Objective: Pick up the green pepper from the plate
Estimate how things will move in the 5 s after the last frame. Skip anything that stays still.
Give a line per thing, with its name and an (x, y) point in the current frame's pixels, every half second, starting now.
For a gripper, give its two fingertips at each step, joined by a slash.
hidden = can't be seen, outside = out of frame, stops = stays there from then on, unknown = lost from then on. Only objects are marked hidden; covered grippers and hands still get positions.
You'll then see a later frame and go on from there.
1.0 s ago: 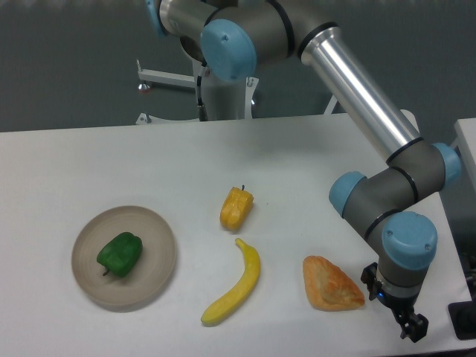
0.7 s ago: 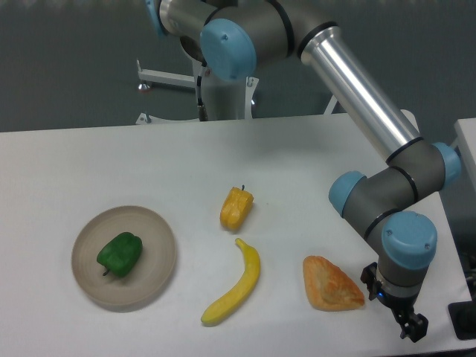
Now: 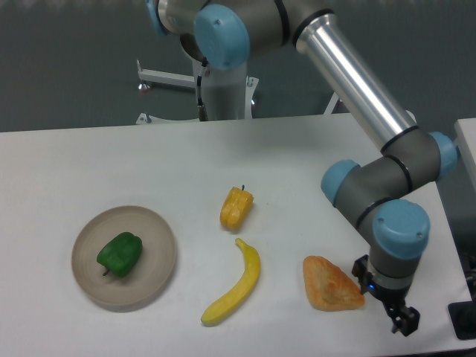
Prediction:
gripper: (401, 328)/(371, 293) (326, 320)/(294, 288) (236, 298)/(201, 271) (177, 269)/(145, 243) (160, 257)/(125, 237) (147, 257)/(112, 240) (146, 257)/(111, 240) (143, 256)/(107, 238) (144, 258)/(108, 240) (142, 259)/(112, 243) (135, 257)/(117, 247)

